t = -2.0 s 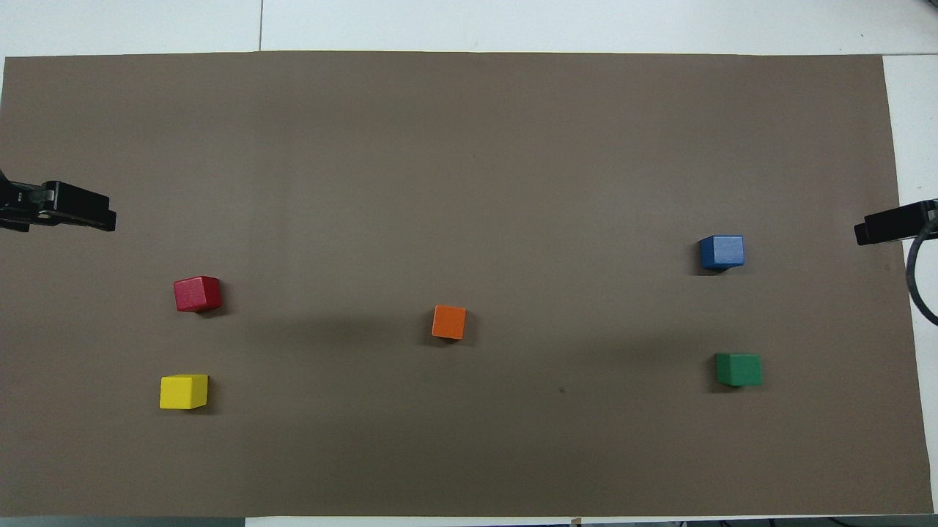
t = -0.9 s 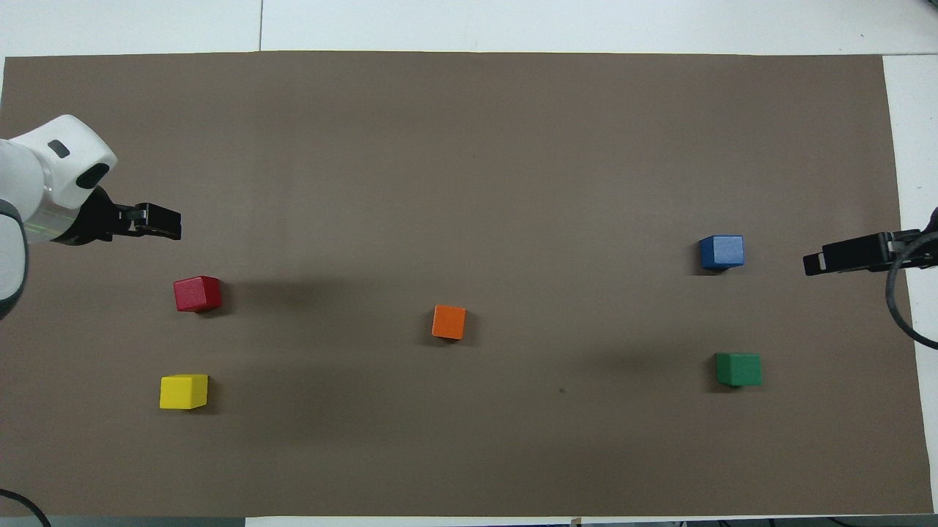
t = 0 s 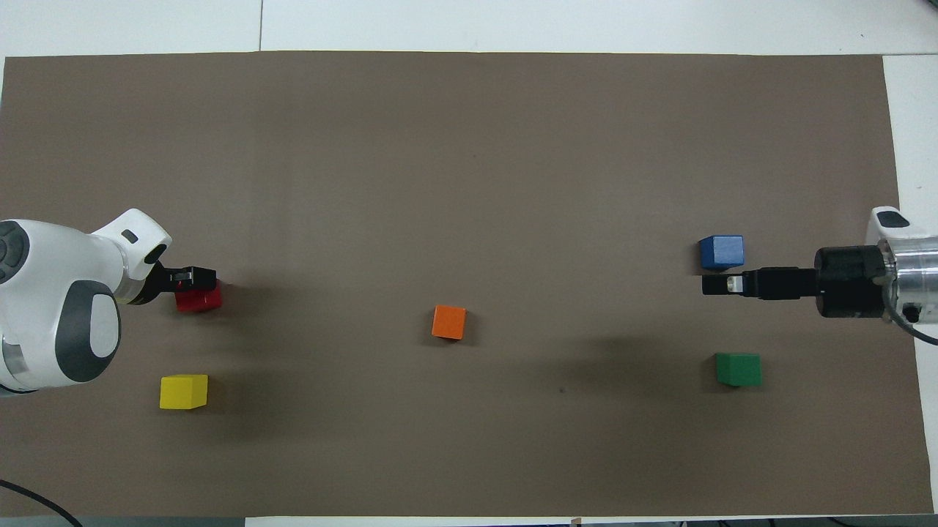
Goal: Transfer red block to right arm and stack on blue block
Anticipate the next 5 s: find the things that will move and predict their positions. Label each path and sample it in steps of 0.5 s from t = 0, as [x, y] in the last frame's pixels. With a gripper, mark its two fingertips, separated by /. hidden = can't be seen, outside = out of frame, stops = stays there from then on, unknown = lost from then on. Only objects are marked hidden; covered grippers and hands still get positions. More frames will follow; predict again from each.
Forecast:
red block: [198, 294] [196, 298] [218, 273] [336, 276] [435, 302] [460, 331] [472, 354] [474, 359] [478, 353] [476, 322] [489, 293]
robot's left gripper: [207, 281]/[155, 286] [207, 283]/[178, 292] [223, 249]/[193, 273] [334, 252]/[320, 296] [431, 277]/[429, 323] [468, 321]/[466, 366] [465, 336]/[464, 380] [467, 338]/[466, 382] [461, 312]/[458, 388] [377, 252]/[368, 330] [284, 252]/[247, 311]
robot's right gripper: [700, 285]/[699, 284] [613, 292]/[638, 290] [547, 308]/[597, 305] [497, 339]/[559, 339] [473, 357]/[531, 356] [447, 357]/[500, 358] [444, 355]/[498, 356] [447, 357]/[481, 357] [451, 351]/[485, 352] [449, 317]/[478, 314] [464, 292]/[485, 281]

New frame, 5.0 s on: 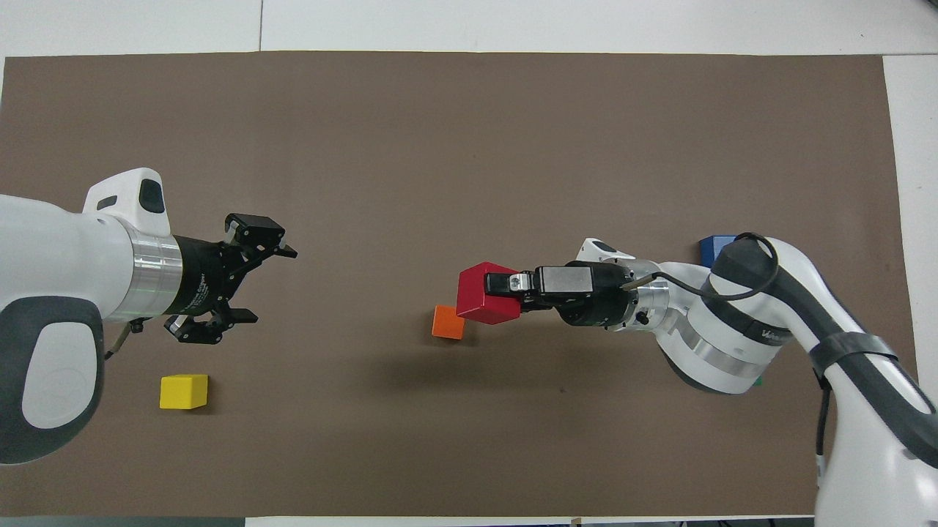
red block: [488, 293] [511, 300] [585, 306] [689, 303] [737, 288] [741, 266] [740, 257] stops
robot's left gripper: [287, 251]/[252, 311] [219, 257]/[154, 286] [171, 262]/[91, 267] [141, 234]/[61, 244] [148, 217]/[68, 224] [152, 219]/[73, 226] [153, 219]/[74, 226] [154, 219]/[75, 226] [154, 220]/[75, 227] [155, 221]/[76, 227] [171, 226]/[95, 234]
robot's right gripper: [463, 294]/[484, 284] [489, 298]/[491, 286] [570, 311]/[545, 308] [706, 296]/[668, 299] [754, 285]/[716, 289] [757, 260]/[721, 262] [752, 257]/[718, 259] [753, 254]/[718, 256] [767, 252]/[715, 254] [790, 232]/[729, 233] [846, 206]/[775, 211]

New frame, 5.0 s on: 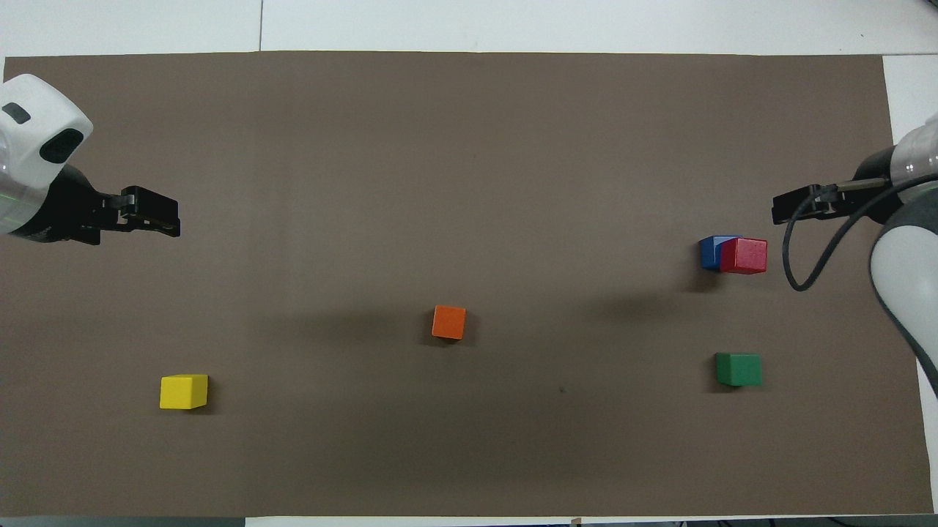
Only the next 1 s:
robot's right gripper: [852, 210]/[780, 215] [905, 261]/[825, 268] [905, 259]/[826, 266]

